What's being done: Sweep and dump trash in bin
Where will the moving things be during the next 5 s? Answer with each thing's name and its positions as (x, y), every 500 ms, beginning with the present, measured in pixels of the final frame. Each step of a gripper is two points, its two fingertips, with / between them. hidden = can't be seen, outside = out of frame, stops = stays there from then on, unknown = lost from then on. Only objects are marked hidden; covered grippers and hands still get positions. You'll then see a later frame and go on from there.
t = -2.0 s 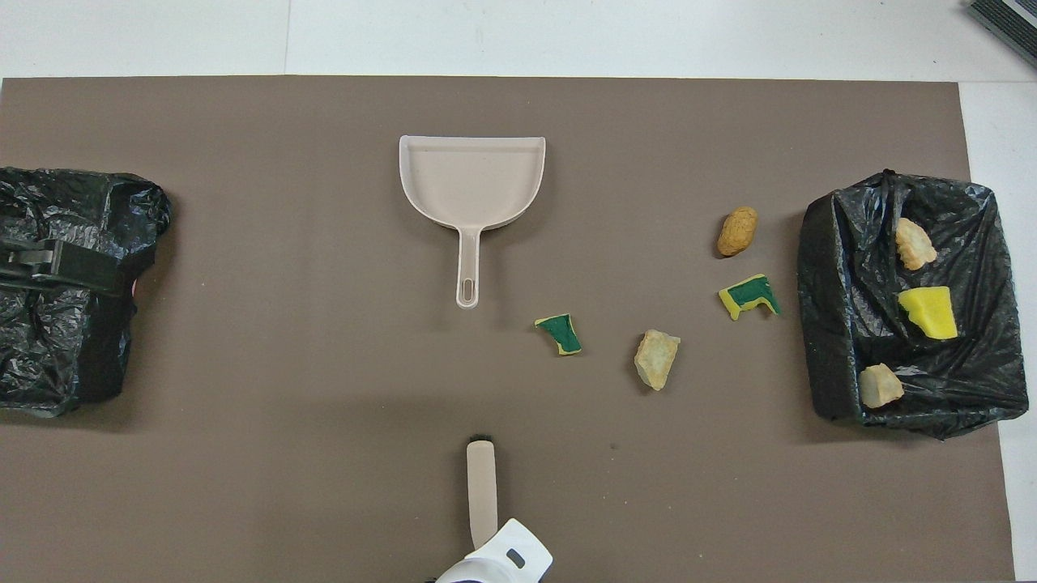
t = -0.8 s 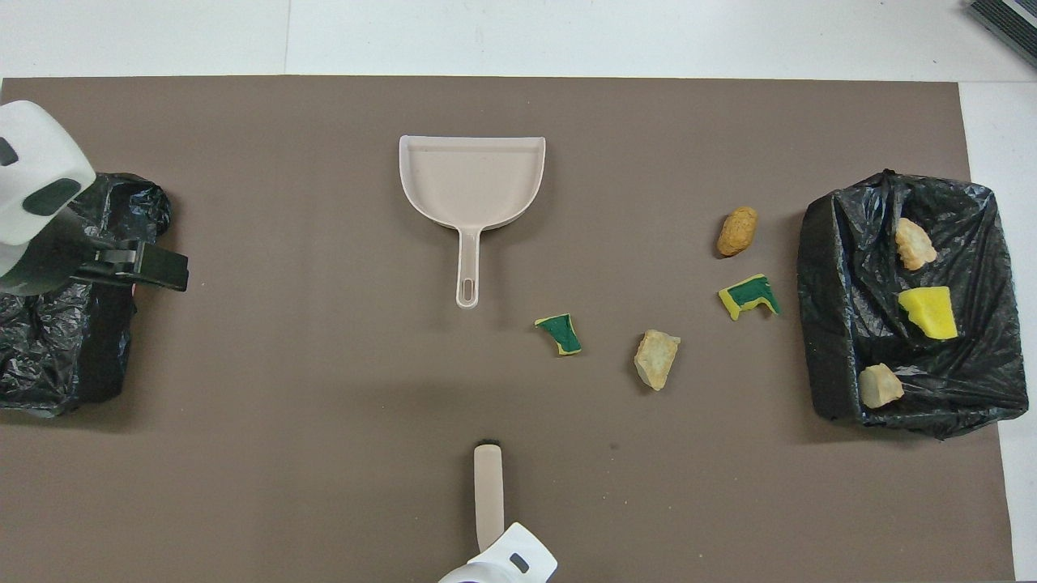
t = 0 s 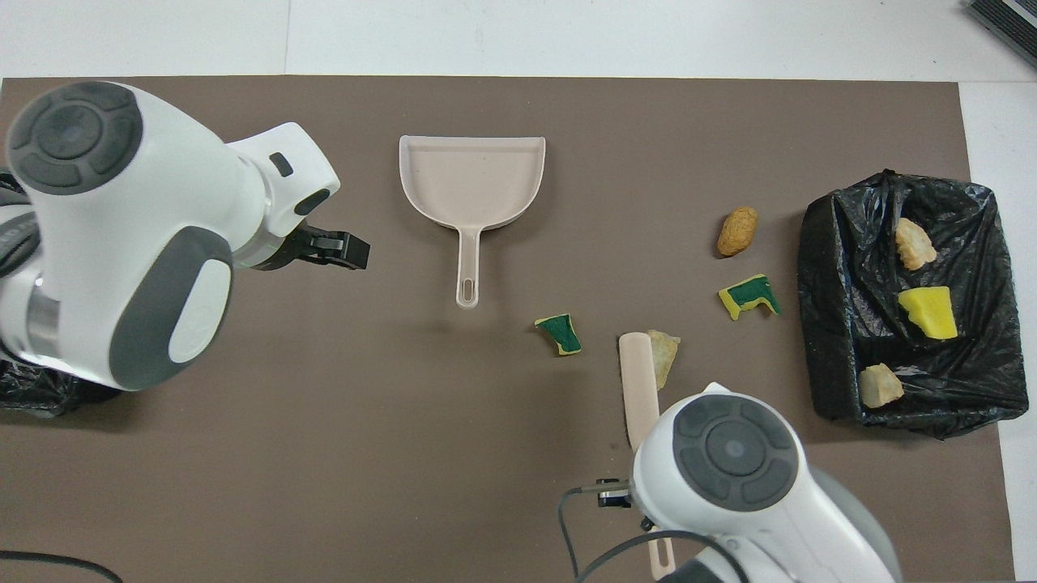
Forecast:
beige dustpan: (472, 201) (472, 201) (472, 201) (472, 201) (472, 201) (472, 196) (469, 191) (458, 201) (434, 230) (411, 265) (405, 307)
beige hand brush: (646, 455) (782, 367) (813, 309) (798, 289) (751, 291) (698, 302) (653, 321) (637, 339) (694, 338) (762, 332) (748, 343)
golden-brown oval nugget: (737, 230) (737, 230) (737, 230) (737, 230) (708, 235) (674, 242) (655, 245) hidden hidden (689, 283) (688, 283)
larger green-yellow sponge piece: (750, 296) (750, 296) (750, 296) (750, 296) (721, 303) (689, 316) hidden hidden hidden (656, 325) (656, 325)
robot's left gripper: (351, 258)/(277, 247) (443, 258)/(377, 253) (489, 268)/(426, 264) (504, 273)/(444, 271) (497, 274)/(445, 272) (479, 273)/(459, 272) (465, 269)/(445, 264) (414, 276)/(396, 264) (348, 284)/(335, 266) (303, 302)/(296, 281) (293, 333)/(290, 311)
robot's right gripper: (662, 498)/(642, 499) (802, 400)/(782, 403) (844, 334)/(825, 338) (821, 314)/(804, 319) (775, 320)/(758, 324) (715, 334)/(699, 337) (678, 349)/(663, 353) (648, 373)/(632, 377) (715, 360)/(698, 362) (789, 357)/(772, 359) (760, 375)/(744, 376)

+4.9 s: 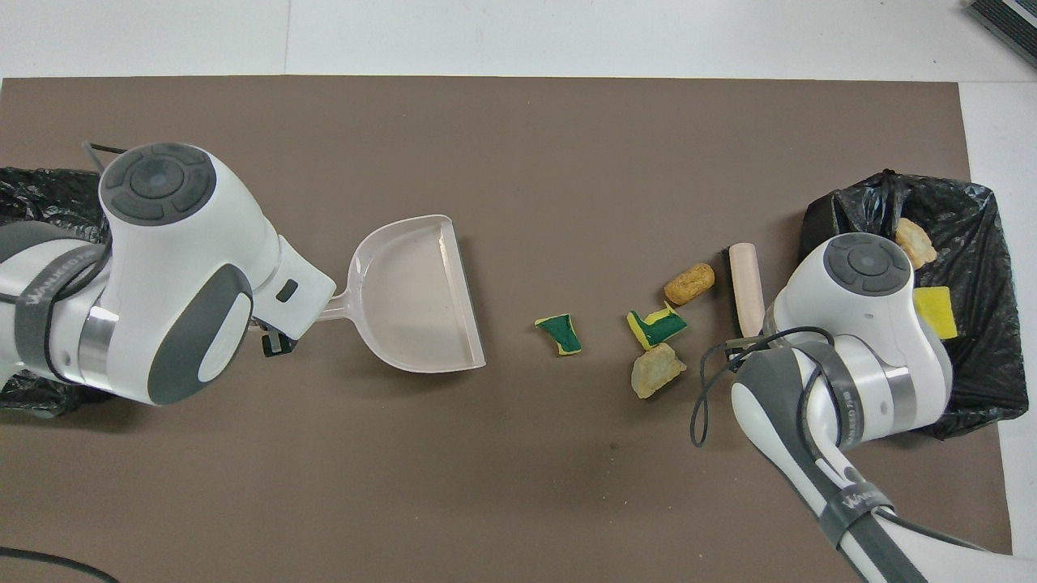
beige dustpan: (403, 298) (414, 329) (426, 334) stops
beige hand brush: (753, 343) (717, 343) (659, 347) (594, 349) (551, 358) (528, 366) (598, 396) (682, 435) (675, 444) (611, 426) (533, 414)
golden-brown oval nugget: (689, 283) (675, 285) (630, 289) (568, 286) (515, 284) (475, 284) (462, 283) stops
small green-yellow sponge piece: (559, 334) (559, 334) (554, 334) (516, 338) (461, 347) (421, 355) (408, 358) stops
larger green-yellow sponge piece: (656, 325) (650, 328) (620, 336) (559, 338) (508, 347) (472, 356) (460, 360) (460, 360) (458, 360) (456, 362) (449, 364)
pale yellow food chunk: (656, 371) (654, 371) (650, 372) hidden hidden hidden hidden (643, 374) (640, 373) (590, 361) (521, 347)
robot's left gripper: (291, 326)/(287, 304) (309, 357)/(306, 336) (326, 358)/(324, 337) stops
robot's right gripper: (769, 371)/(753, 373) (731, 376)/(715, 377) (665, 382)/(649, 381) (604, 385)/(588, 384) (509, 398)/(493, 398) (499, 408)/(483, 407) (612, 434)/(594, 431) (688, 471)/(670, 469) (691, 492)/(674, 489) (622, 466)/(606, 463) (508, 450)/(492, 447)

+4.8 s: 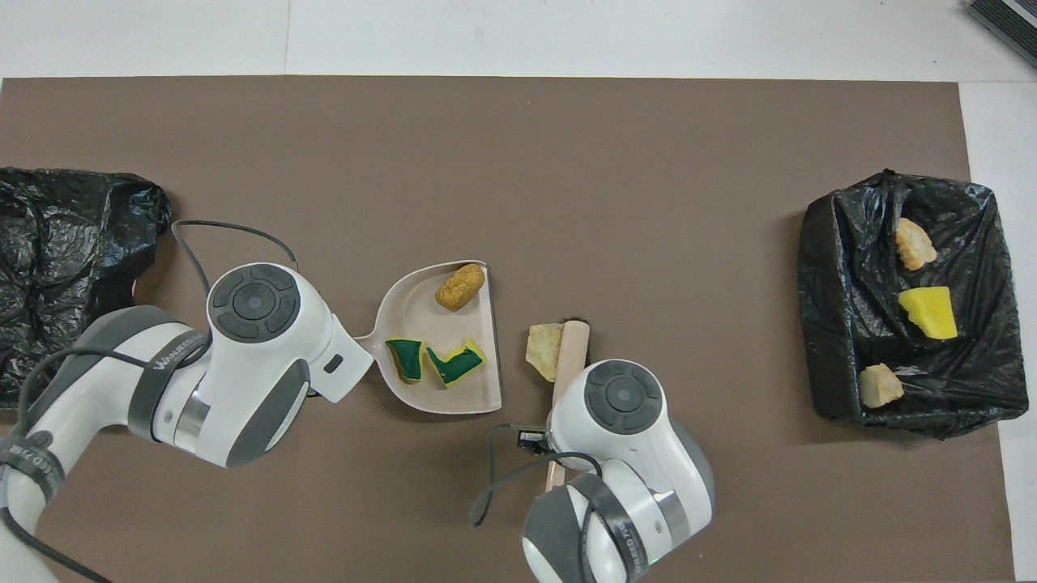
beige dustpan: (426, 338) (426, 338) (426, 338) (426, 338) (426, 338) (426, 338) (426, 338) (422, 337) (391, 325) (350, 305) (282, 271)
beige hand brush: (561, 415) (505, 413) (501, 417) (558, 433) (580, 433) (526, 412) (494, 426) (518, 436) (506, 455) (474, 476) (477, 482)
golden-brown oval nugget: (460, 288) (460, 288) (460, 288) (460, 288) (460, 288) (460, 288) (460, 288) (456, 287) (430, 276) (399, 258) (337, 222)
small green-yellow sponge piece: (405, 360) (404, 360) (404, 360) (405, 360) (405, 360) (405, 360) (405, 360) (401, 358) (370, 343) (332, 318) (266, 286)
larger green-yellow sponge piece: (455, 363) (443, 365) (441, 368) (449, 371) (449, 371) (449, 371) (449, 371) (445, 369) (411, 357) (372, 337) (310, 307)
pale yellow food chunk: (544, 350) (497, 345) (481, 335) (497, 327) (497, 329) (470, 331) (460, 329) (457, 326) (428, 315) (391, 297) (331, 265)
robot's left gripper: (321, 360)/(320, 339) (320, 360)/(319, 339) (320, 360)/(319, 339) (320, 360)/(319, 339) (320, 360)/(319, 339) (320, 360)/(319, 339) (320, 360)/(319, 339) (318, 359)/(317, 339) (286, 342)/(286, 321) (237, 299)/(240, 278) (163, 266)/(167, 244)
robot's right gripper: (568, 455)/(552, 453) (469, 449)/(454, 445) (509, 458)/(493, 454) (562, 477)/(544, 475) (599, 474)/(582, 476) (546, 448)/(530, 451) (500, 471)/(484, 472) (529, 478)/(511, 478) (531, 493)/(513, 493) (481, 522)/(464, 523) (488, 528)/(472, 530)

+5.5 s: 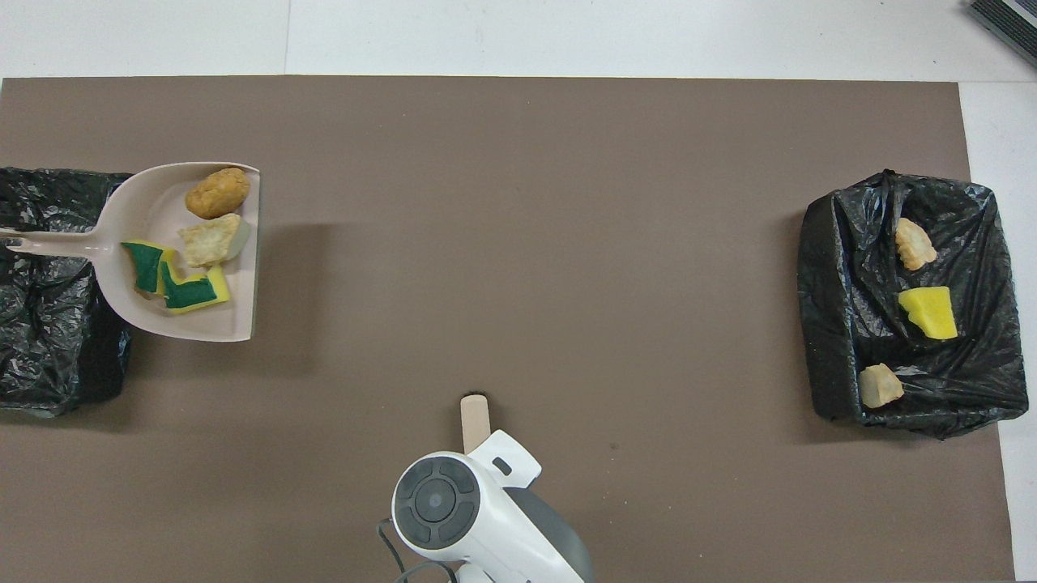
beige dustpan: (160, 249) (45, 248) (1, 259) (0, 262) hidden hidden hidden hidden hidden hidden hidden
golden-brown oval nugget: (217, 193) (98, 189) (17, 197) hidden hidden (42, 217) stops
small green-yellow sponge piece: (146, 267) (27, 270) (0, 278) hidden hidden hidden hidden hidden hidden hidden hidden
larger green-yellow sponge piece: (194, 287) (80, 291) (1, 298) hidden hidden hidden hidden hidden (24, 324) (16, 327) (16, 327)
pale yellow food chunk: (214, 240) (98, 238) (17, 248) hidden hidden (0, 283) hidden hidden hidden hidden hidden
robot's left gripper: (24, 254)/(26, 230) outside outside outside outside outside outside outside outside outside outside
robot's right gripper: (515, 518)/(456, 522) (573, 456)/(501, 462) (644, 376)/(568, 389) (748, 306)/(674, 328) (843, 272)/(773, 297) (959, 243)/(878, 262) (995, 252)/(908, 260) (1005, 270)/(915, 277) (998, 270)/(909, 277) stops

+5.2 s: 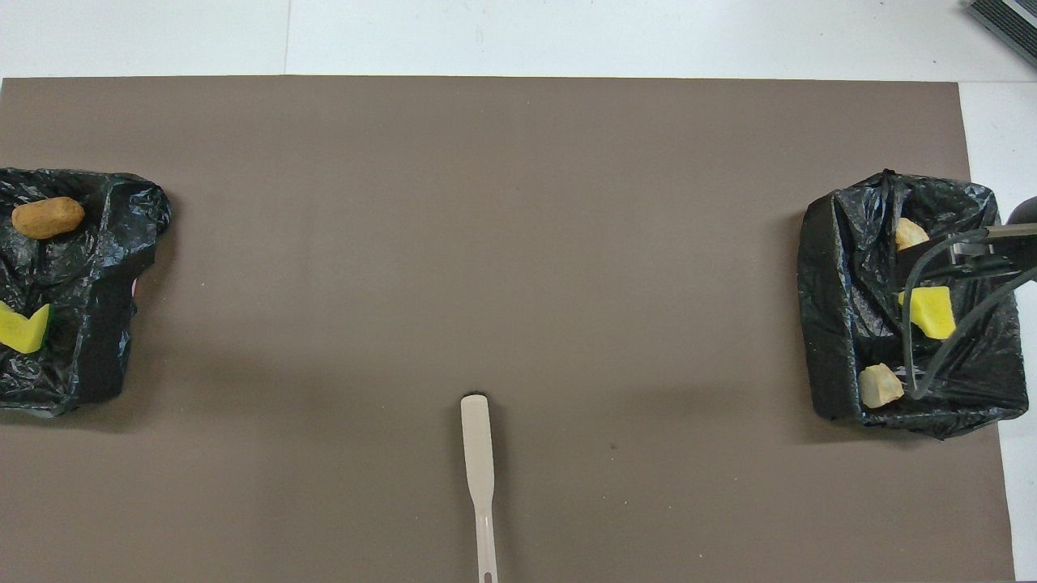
beige dustpan: hidden hidden hidden hidden hidden hidden (13, 225) (138, 226) (269, 226) (368, 237) (430, 229)
robot's left gripper: outside outside outside outside outside outside outside outside (174, 306)/(156, 286) (325, 329)/(305, 318) (418, 321)/(398, 317)

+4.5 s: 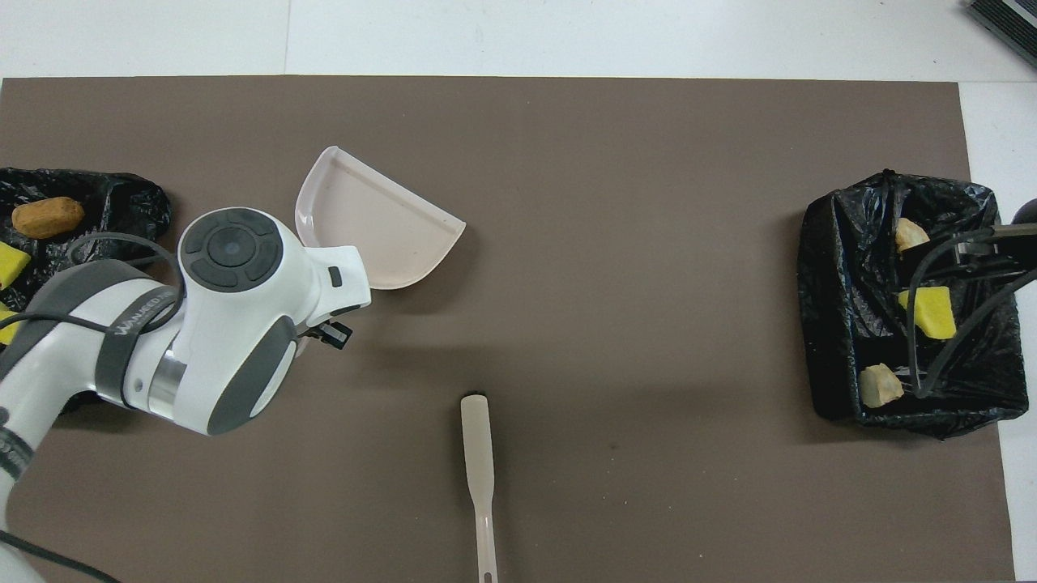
beige dustpan: (363, 238) (426, 230) (469, 219) (491, 214) stops
robot's left gripper: (315, 328)/(296, 317) (414, 323)/(394, 318) (477, 309)/(456, 306) (494, 296)/(474, 295) (498, 290)/(478, 289) (500, 280)/(477, 280) (516, 278)/(460, 278) (513, 269)/(453, 270) (438, 234)/(372, 244) (345, 231)/(268, 238) (208, 275)/(120, 275)

